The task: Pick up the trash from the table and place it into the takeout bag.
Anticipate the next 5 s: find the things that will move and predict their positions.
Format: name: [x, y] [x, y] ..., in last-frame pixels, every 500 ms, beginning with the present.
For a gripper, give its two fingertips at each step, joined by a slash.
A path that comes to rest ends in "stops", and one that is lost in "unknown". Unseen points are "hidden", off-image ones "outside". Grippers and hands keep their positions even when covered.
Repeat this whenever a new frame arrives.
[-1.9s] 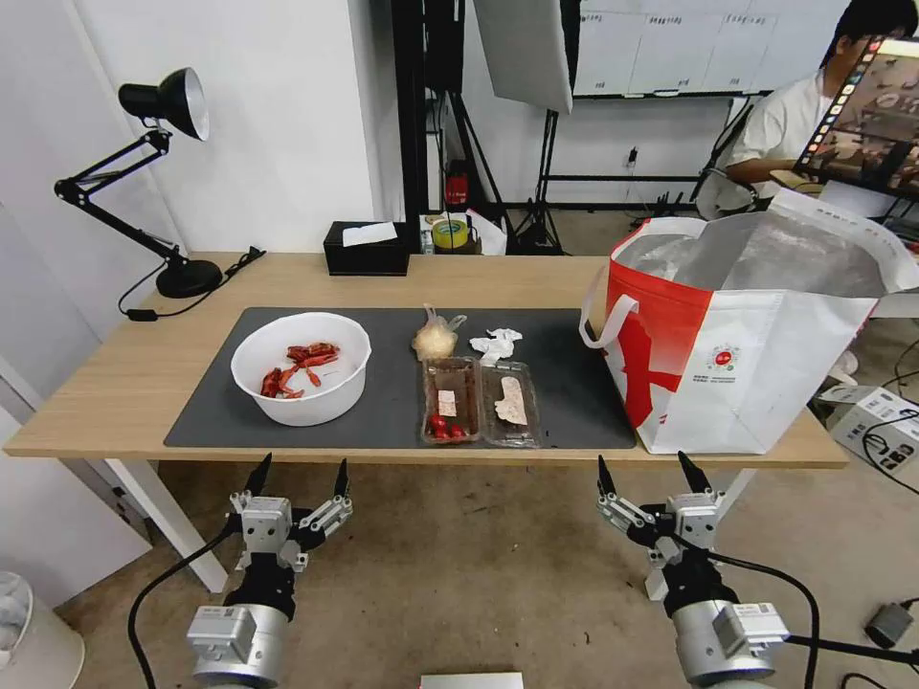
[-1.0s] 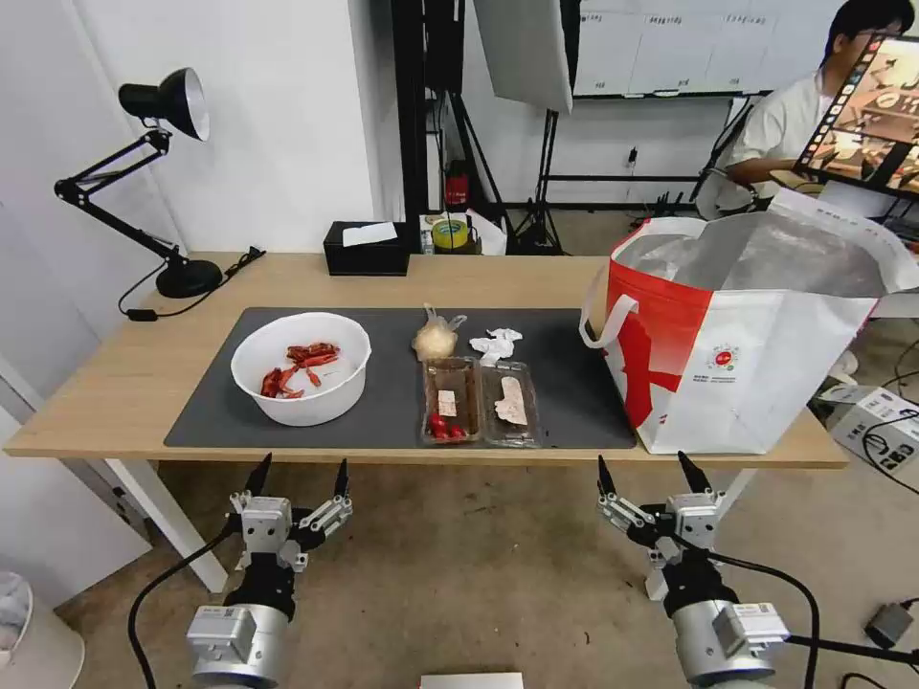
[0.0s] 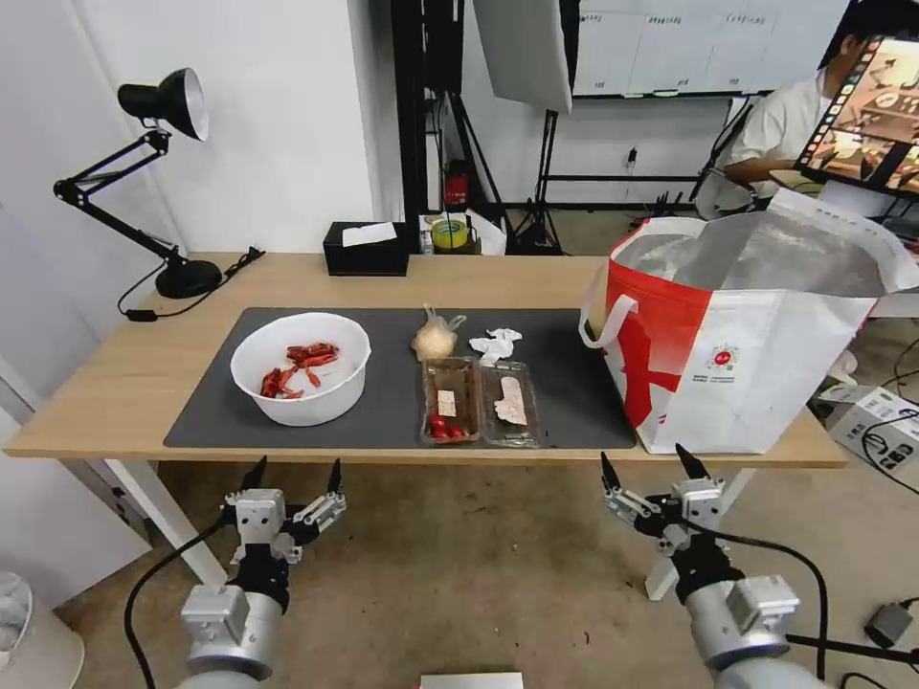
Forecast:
robot's left gripper: [264, 462]/[340, 463] [252, 475]/[326, 469] [258, 469]/[330, 462] [265, 465]/[336, 455] [281, 463]/[346, 447] [270, 462]/[337, 448] [265, 470]/[333, 456] [259, 477]/[327, 462] [254, 486]/[322, 469] [247, 489]/[317, 473] [247, 492]/[317, 476]
robot's right gripper: [679, 451]/[604, 458] [669, 429]/[603, 441] [663, 429]/[598, 439] [662, 422]/[597, 431] [652, 426]/[590, 429] [573, 452]/[539, 421] [528, 452]/[505, 407] [510, 458]/[484, 412] [493, 453]/[469, 406] stops

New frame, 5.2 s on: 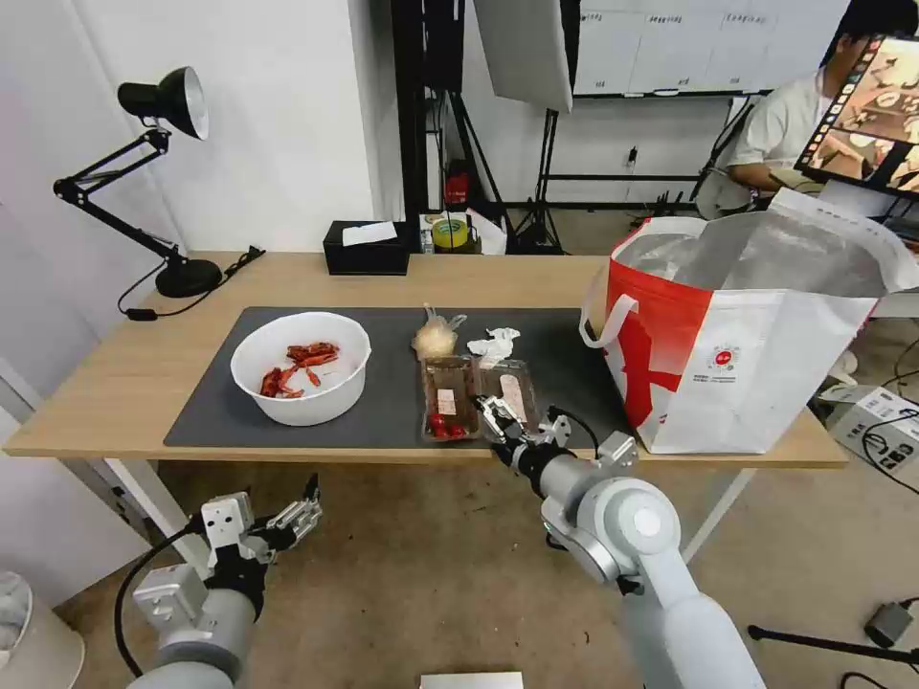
clear plastic clamshell box: [478, 401] [478, 401] [480, 393] [470, 388] [456, 391] [450, 392] stops
robot's left gripper: [247, 493]/[316, 476] [246, 496]/[316, 480] [244, 498]/[315, 481] [240, 499]/[311, 481] [232, 504]/[305, 484] [225, 505]/[299, 484] [226, 503]/[300, 483] [224, 502]/[299, 481] [225, 497]/[299, 477] [227, 496]/[301, 476] [264, 461]/[332, 448]
robot's right gripper: [494, 447]/[471, 399] [498, 446]/[477, 398] [509, 429]/[486, 384] [522, 388]/[493, 348] [478, 385]/[449, 344] [453, 409]/[419, 370] [484, 330]/[436, 323] [451, 321]/[427, 333] [440, 352]/[440, 352] [446, 362]/[445, 362] [446, 361]/[446, 361]

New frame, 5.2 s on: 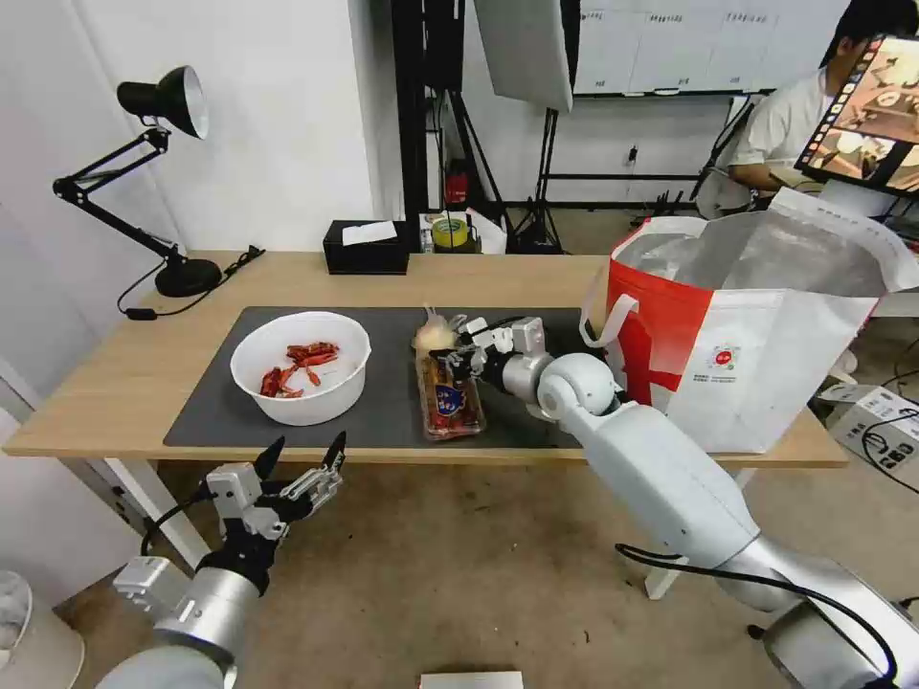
robot's left gripper: [280, 444]/[344, 436] [303, 417]/[360, 417] [355, 403]/[396, 394] [379, 411]/[418, 394] [400, 415]/[439, 397] [405, 411]/[446, 393] [410, 418]/[452, 401] [417, 416]/[457, 399] [429, 411]/[450, 401] [437, 402]/[437, 402] [434, 394]/[434, 394]
robot's right gripper: [434, 355]/[434, 355] [422, 356]/[422, 356] [428, 351]/[428, 351] [439, 343]/[439, 343] [450, 346]/[450, 346] [455, 346]/[455, 346] [457, 348]/[457, 348] [458, 344]/[458, 344] [459, 343]/[459, 343] [461, 343]/[461, 343] [477, 333]/[477, 333]

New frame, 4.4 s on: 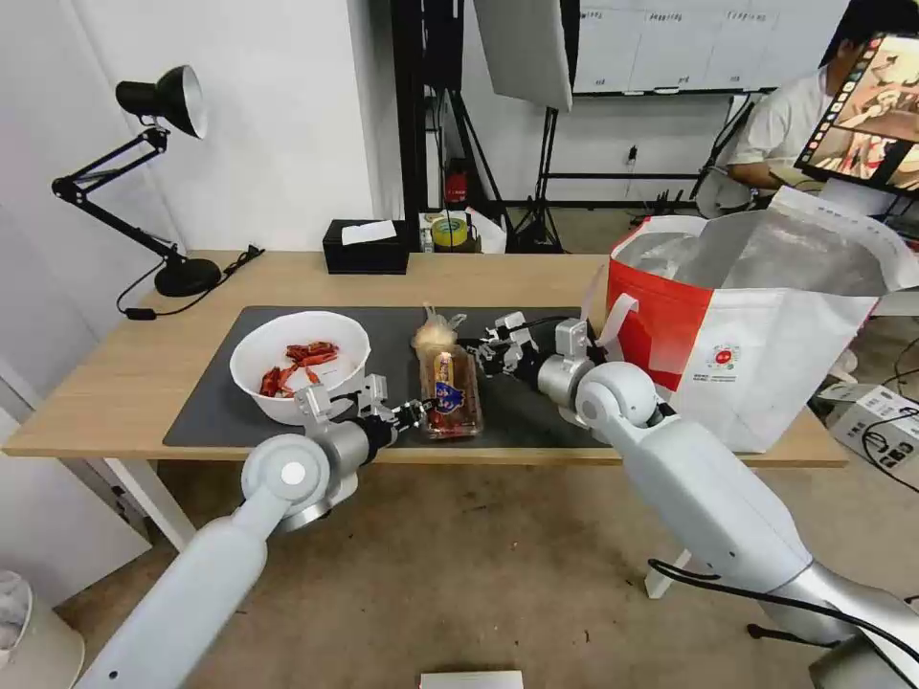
clear plastic clamshell box: [449, 390] [446, 382] [431, 365] [422, 341] [443, 296] [490, 236] [586, 188] [666, 171] [705, 197] [714, 237] hidden
robot's left gripper: [436, 403]/[438, 402] [435, 397]/[435, 397] [417, 377]/[417, 377] [406, 357]/[406, 357] [423, 306]/[423, 306] [477, 249]/[477, 249] [571, 205]/[571, 205] [679, 185]/[680, 185] [684, 233]/[685, 233] [699, 255]/[711, 255] [658, 236]/[712, 234]
robot's right gripper: [460, 343]/[460, 343] [470, 333]/[470, 333] [504, 344]/[504, 344] [524, 381]/[524, 381] [576, 388]/[576, 388] [638, 447]/[622, 449] [660, 470]/[605, 476] [663, 473]/[591, 479] [645, 477]/[575, 486] [639, 476]/[571, 487] [631, 475]/[563, 487]

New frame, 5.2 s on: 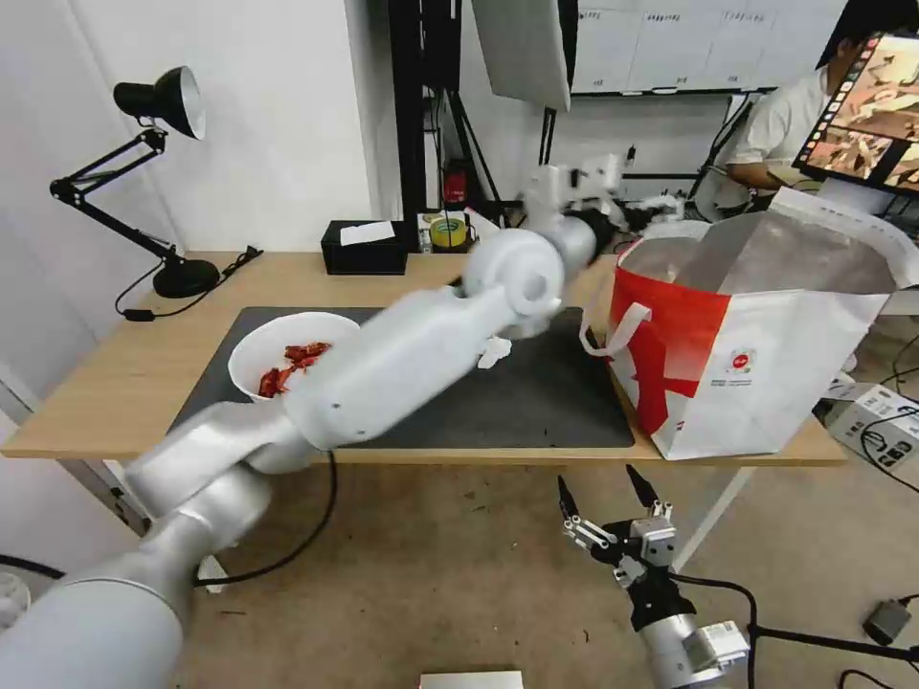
robot's left gripper: [618, 202]/[688, 195] [471, 239]/[532, 242] [356, 316]/[414, 326] [269, 386]/[334, 391] [227, 460]/[293, 460] [234, 467]/[300, 469] [261, 455]/[324, 461] [252, 457]/[316, 461] [238, 459]/[303, 462] stops
robot's right gripper: [629, 471]/[561, 482] [625, 460]/[558, 471] [624, 448]/[557, 458] [639, 445]/[571, 454] [645, 452]/[575, 461] [642, 464]/[574, 473] [631, 424]/[563, 437] [587, 377]/[527, 395] [533, 337]/[479, 353] [525, 318]/[475, 331] [518, 333]/[470, 343]

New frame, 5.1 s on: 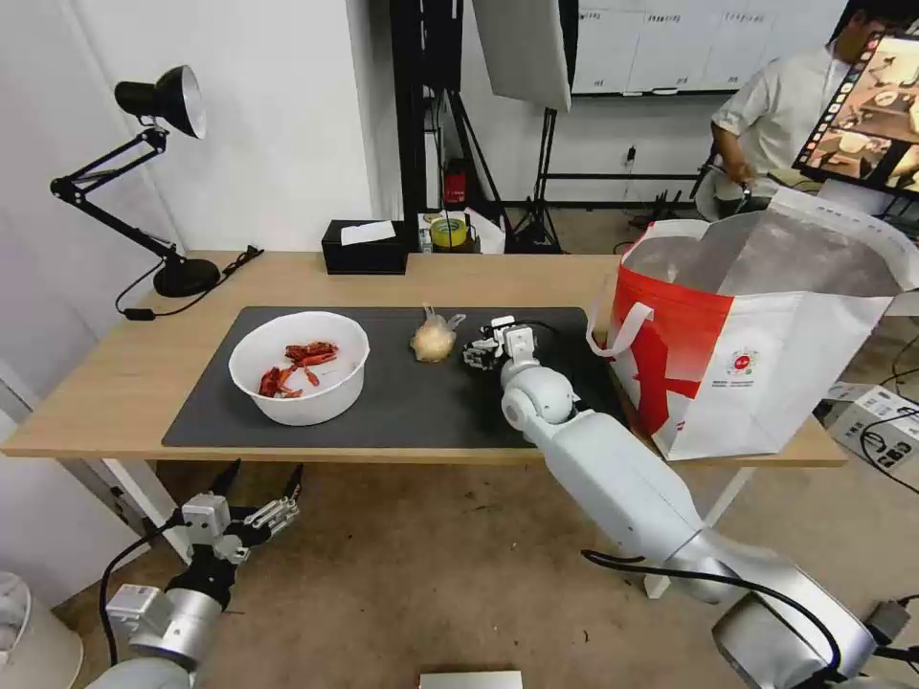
crumpled white tissue: [495, 346] [492, 346] [488, 346] [485, 346] [483, 340] [491, 312] [562, 262] [688, 209] [727, 214] hidden hidden
robot's left gripper: [237, 464]/[302, 467] [238, 465]/[303, 468] [240, 464]/[305, 467] [241, 464]/[306, 468] [245, 465]/[310, 468] [244, 463]/[310, 467] [248, 460]/[313, 464] [256, 458]/[322, 465] stops
robot's right gripper: [519, 334]/[471, 344] [516, 337]/[468, 346] [512, 339]/[468, 347] [500, 342]/[478, 346] [492, 348]/[491, 348] [493, 314]/[492, 314] [577, 255]/[576, 255] [715, 204]/[714, 204] [741, 226]/[720, 226] [758, 237]/[689, 235] [753, 221]/[666, 221]

